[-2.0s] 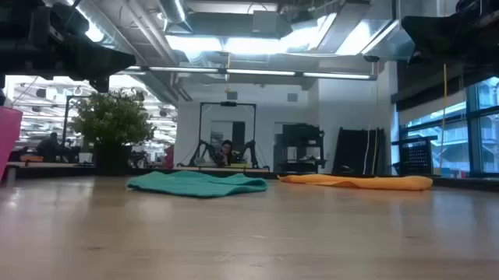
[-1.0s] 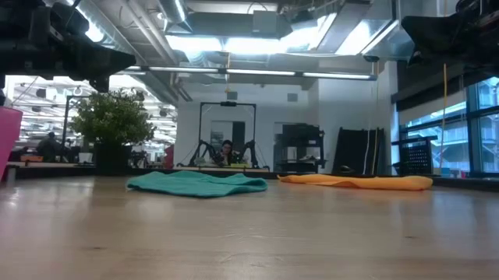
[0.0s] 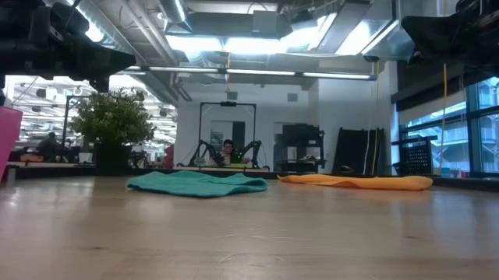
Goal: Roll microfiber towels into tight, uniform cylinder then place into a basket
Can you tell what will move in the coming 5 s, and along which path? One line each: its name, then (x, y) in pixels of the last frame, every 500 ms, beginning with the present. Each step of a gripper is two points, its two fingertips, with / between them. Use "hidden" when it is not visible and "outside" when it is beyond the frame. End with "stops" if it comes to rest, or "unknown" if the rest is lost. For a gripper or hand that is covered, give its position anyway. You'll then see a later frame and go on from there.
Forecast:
robot's left gripper: (135, 60)/(135, 60) (135, 60)/(135, 60) (134, 59)/(134, 59) (133, 38)/(133, 38) (129, 12)/(129, 12) (153, 19)/(153, 19) (163, 51)/(163, 51) (166, 63)/(166, 58) (175, 74)/(178, 69) (185, 115)/(190, 112) (193, 140)/(200, 140)
robot's right gripper: (404, 20)/(403, 21) (403, 21)/(402, 22) (397, 38)/(396, 39) (397, 37)/(397, 38) (400, 27)/(400, 27) (410, 5)/(409, 5) (412, 1)/(411, 2) (410, 5)/(409, 5) (406, 8)/(405, 8) stops

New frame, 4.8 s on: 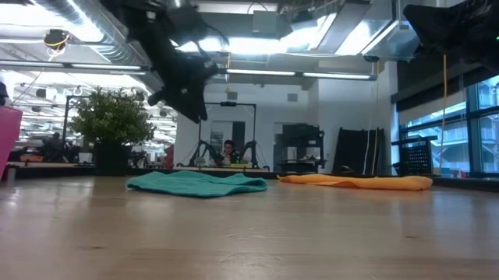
teal microfiber towel: (197, 184) (197, 184) (197, 184) (197, 184) (197, 183) (197, 183) (196, 177) (197, 170) (197, 169) (198, 163) (198, 161)
robot's left gripper: (200, 123)/(206, 121) (186, 155)/(193, 155) (183, 159)/(190, 159) (186, 166)/(192, 166) (184, 171)/(191, 172) (188, 173)/(189, 173) (199, 147)/(199, 147) (187, 135)/(187, 135) (188, 134)/(188, 134) (189, 122)/(189, 122) (184, 119)/(184, 119)
robot's right gripper: (405, 9)/(405, 9) (406, 8)/(405, 9) (406, 9)/(405, 9) (407, 8)/(406, 9) (406, 8)/(406, 9) (406, 8)/(406, 9) (404, 13)/(403, 14) (378, 63)/(377, 64) (352, 84)/(351, 85) (331, 103)/(330, 103) (283, 113)/(277, 114)

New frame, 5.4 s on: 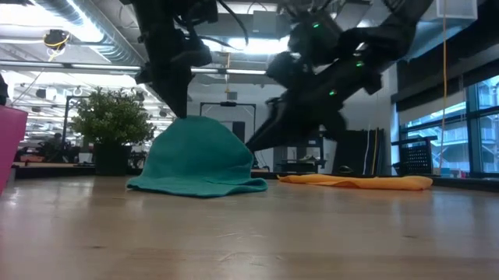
teal microfiber towel: (198, 159) (197, 160) (195, 160) (192, 161) stops
robot's right gripper: (251, 148)/(247, 146) (210, 159)/(210, 154) (205, 182)/(205, 177) (193, 167)/(194, 163) (201, 174)/(202, 170) (201, 174)/(201, 170) (201, 182)/(202, 179) (200, 179)/(200, 179) (201, 180)/(203, 177) (206, 178)/(206, 178) (206, 157)/(206, 157)

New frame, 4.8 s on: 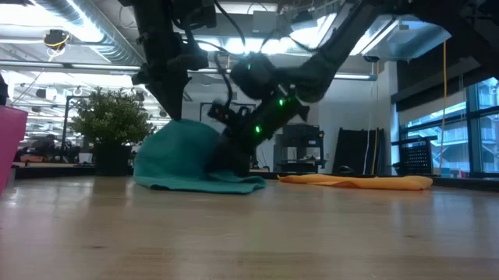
teal microfiber towel: (189, 160) (189, 160) (218, 142) (241, 126) (238, 123) (235, 120) (233, 122) (233, 126) (233, 127) (233, 120) (230, 136)
robot's left gripper: (177, 119)/(177, 119) (171, 116)/(171, 116) (168, 88)/(168, 88) (182, 60)/(182, 60) (181, 53)/(181, 53) (187, 51)/(187, 51) (169, 73)/(169, 73) (166, 77)/(166, 77) (184, 55)/(184, 55) (182, 59)/(182, 59) (167, 89)/(167, 89)
robot's right gripper: (204, 168)/(204, 168) (223, 139)/(223, 139) (256, 96)/(256, 96) (277, 48)/(277, 48) (276, 49)/(276, 49) (275, 50)/(275, 50) (285, 84)/(285, 84) (286, 82)/(286, 82) (276, 52)/(276, 52) (272, 47)/(272, 47) (283, 77)/(283, 77)

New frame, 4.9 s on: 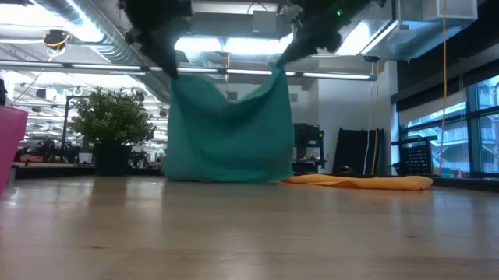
teal microfiber towel: (229, 134) (232, 146) (234, 158) (236, 166) (236, 172) (236, 175) (237, 172) (238, 169) (235, 166) (231, 165) (226, 167)
robot's left gripper: (174, 79)/(174, 79) (149, 115)/(149, 115) (147, 126)/(147, 126) (128, 170)/(128, 170) (133, 169)/(133, 169) (136, 167)/(136, 167) (143, 159)/(143, 159) (159, 151)/(159, 151) (163, 135)/(163, 135) (160, 138)/(160, 138) (155, 143)/(155, 143)
robot's right gripper: (279, 67)/(279, 67) (300, 106)/(300, 106) (330, 139)/(330, 139) (341, 140)/(341, 140) (342, 135)/(342, 135) (340, 134)/(340, 134) (325, 131)/(325, 131) (310, 130)/(310, 130) (309, 140)/(309, 140) (298, 139)/(298, 139) (295, 150)/(295, 150)

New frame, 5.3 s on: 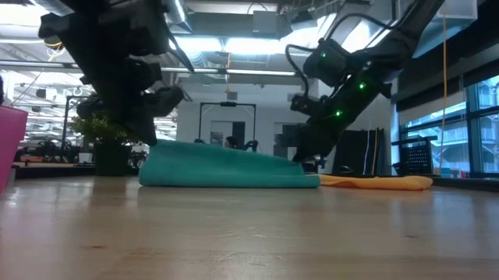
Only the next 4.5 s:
teal microfiber towel: (224, 168) (221, 170) (218, 172) (215, 178) (215, 178) (215, 179) (206, 180) stops
robot's left gripper: (155, 144)/(155, 144) (154, 149)/(154, 149) (152, 153)/(152, 153) (149, 152)/(154, 154) (158, 151)/(164, 152) (153, 151)/(159, 151) (150, 150)/(156, 150) (151, 150)/(156, 150) (159, 148)/(165, 148) (154, 174)/(160, 174)
robot's right gripper: (295, 162)/(295, 162) (295, 165)/(295, 165) (294, 167)/(294, 166) (290, 167)/(293, 164) (281, 163)/(280, 161) (286, 186)/(285, 184) (285, 191)/(283, 191) (279, 164)/(278, 166) (282, 165)/(283, 163) (288, 172)/(290, 170)

